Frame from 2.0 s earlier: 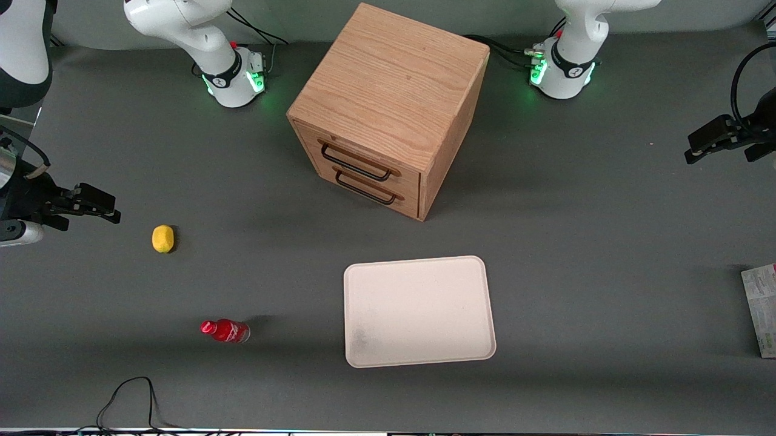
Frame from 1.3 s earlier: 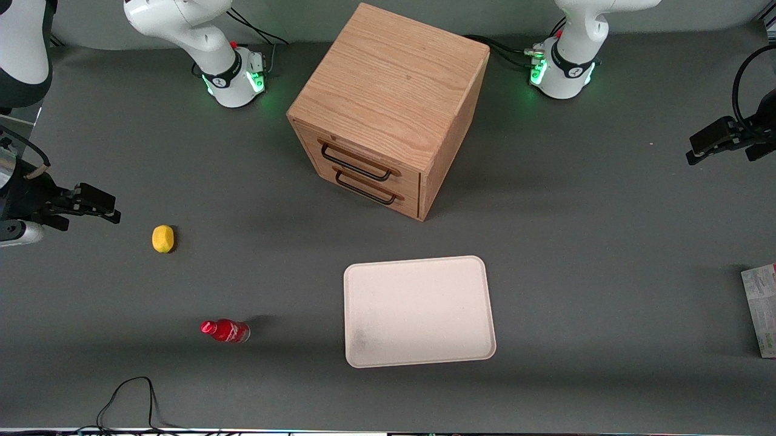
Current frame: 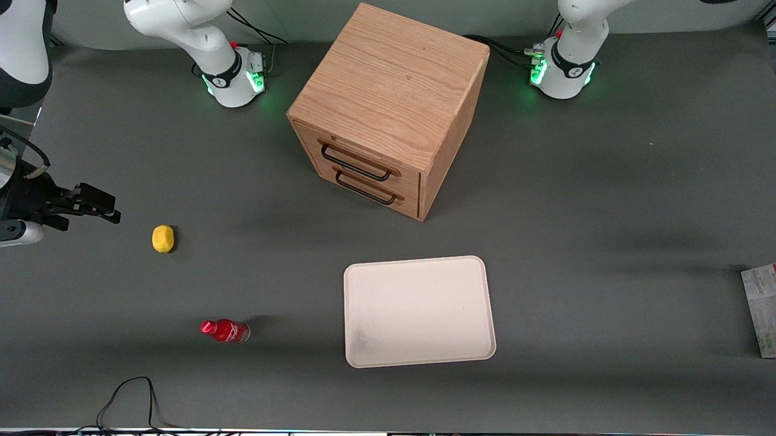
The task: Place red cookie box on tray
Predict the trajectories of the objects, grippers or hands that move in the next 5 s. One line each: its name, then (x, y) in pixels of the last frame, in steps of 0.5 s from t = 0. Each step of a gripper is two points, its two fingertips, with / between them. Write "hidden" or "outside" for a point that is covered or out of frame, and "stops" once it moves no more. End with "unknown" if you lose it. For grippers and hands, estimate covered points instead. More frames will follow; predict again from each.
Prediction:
red cookie box: (766, 310) (766, 310) (766, 310) (766, 310) (766, 310) (765, 309) hidden hidden hidden hidden (618, 261)
gripper: outside outside outside outside (764, 309)/outside (768, 311)/outside outside outside outside (768, 263)/(770, 263) (603, 260)/(605, 259)

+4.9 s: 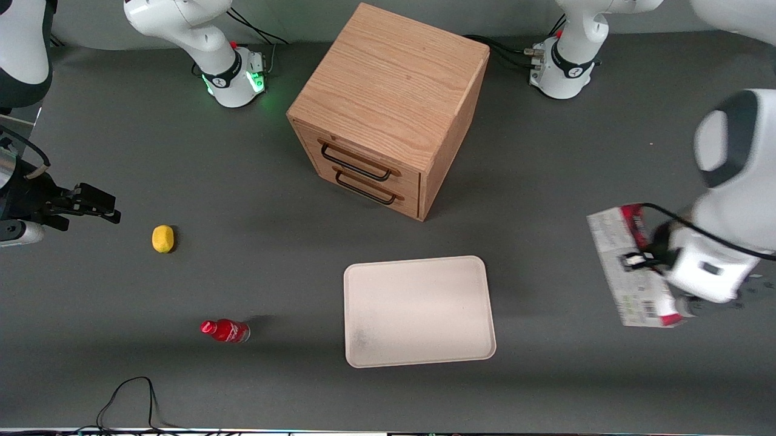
red cookie box: (635, 265) (553, 245) (495, 243) (484, 277) (481, 293) (479, 303) stops
gripper: (633, 265)/(635, 264) (513, 233)/(515, 233) (488, 240)/(490, 240) (482, 276)/(483, 276) (476, 298)/(478, 298) (477, 306)/(479, 306) (468, 309)/(491, 305) (486, 280)/(529, 270) (522, 223)/(573, 211) (651, 202)/(708, 196) (680, 201)/(736, 197)

